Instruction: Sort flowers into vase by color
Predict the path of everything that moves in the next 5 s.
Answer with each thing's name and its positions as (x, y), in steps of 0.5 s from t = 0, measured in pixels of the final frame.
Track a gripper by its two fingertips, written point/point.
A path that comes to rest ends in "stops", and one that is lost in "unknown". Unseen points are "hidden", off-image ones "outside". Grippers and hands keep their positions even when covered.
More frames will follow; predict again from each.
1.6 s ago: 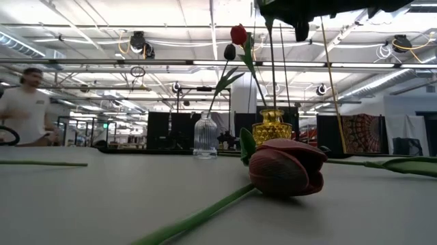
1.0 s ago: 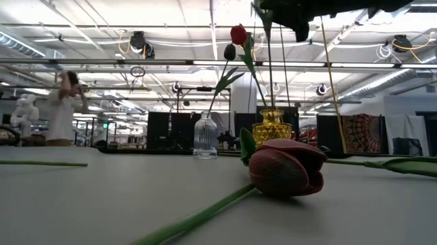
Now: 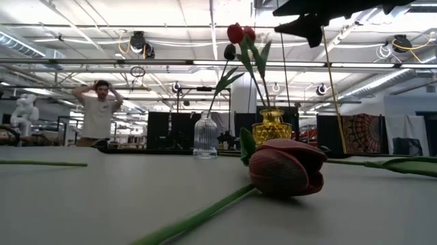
robot's right gripper: (270, 17)/(272, 31) (293, 10)/(293, 26) (317, 3)/(314, 25) outside/(336, 28) (378, 45)/(369, 73) (411, 104)/(407, 121) (402, 115)/(410, 130) outside outside outside outside

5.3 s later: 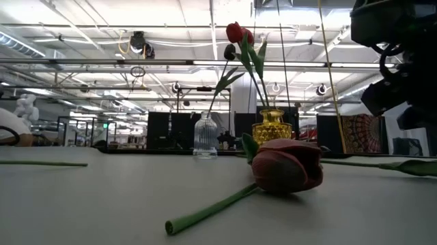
tulip with long leafy stem: (401, 167) (406, 153) (410, 112) hidden hidden hidden hidden hidden hidden hidden hidden

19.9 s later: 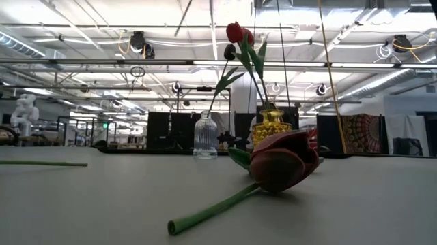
tulip with long leafy stem: (184, 17) (180, 17) (177, 16) (175, 16) (178, 17) (170, 15) (161, 13) (162, 14) (159, 11) (166, 14) (187, 18)

